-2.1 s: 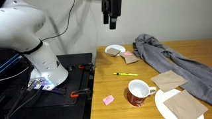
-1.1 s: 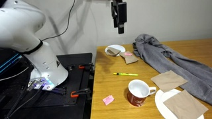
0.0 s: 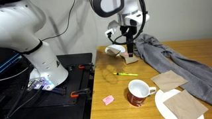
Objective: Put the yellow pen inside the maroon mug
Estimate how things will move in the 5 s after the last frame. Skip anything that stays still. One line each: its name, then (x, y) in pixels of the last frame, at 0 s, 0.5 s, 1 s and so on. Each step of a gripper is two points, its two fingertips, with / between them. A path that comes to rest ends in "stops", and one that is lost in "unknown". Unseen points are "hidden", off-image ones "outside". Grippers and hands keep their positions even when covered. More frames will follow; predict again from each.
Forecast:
yellow pen: (126, 74) (126, 74) (126, 74) (126, 74) (126, 74) (126, 74) (128, 71) (132, 65) (137, 53) (142, 45) (150, 46)
gripper: (131, 56)/(131, 48) (133, 63)/(133, 54) (132, 68)/(132, 58) (130, 72)/(131, 63) (129, 76)/(130, 66) (128, 77)/(128, 71) (129, 74)/(129, 73) (135, 68)/(135, 66) (143, 53)/(142, 52) (148, 45)/(147, 43) (152, 47)/(151, 45)

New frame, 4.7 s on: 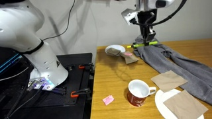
yellow pen: (142, 45) (153, 47) (160, 45) (166, 43) (168, 42) (159, 45) (155, 55) (150, 64) (148, 73) (149, 79) (146, 88)
gripper: (147, 45)/(146, 44) (157, 48)/(156, 47) (176, 46)/(175, 45) (180, 42)/(181, 42) (168, 42)/(170, 42) (157, 46)/(161, 46) (152, 55)/(155, 56) (148, 65)/(151, 66) (146, 74)/(149, 74) (148, 80)/(151, 80) (147, 85)/(150, 85)

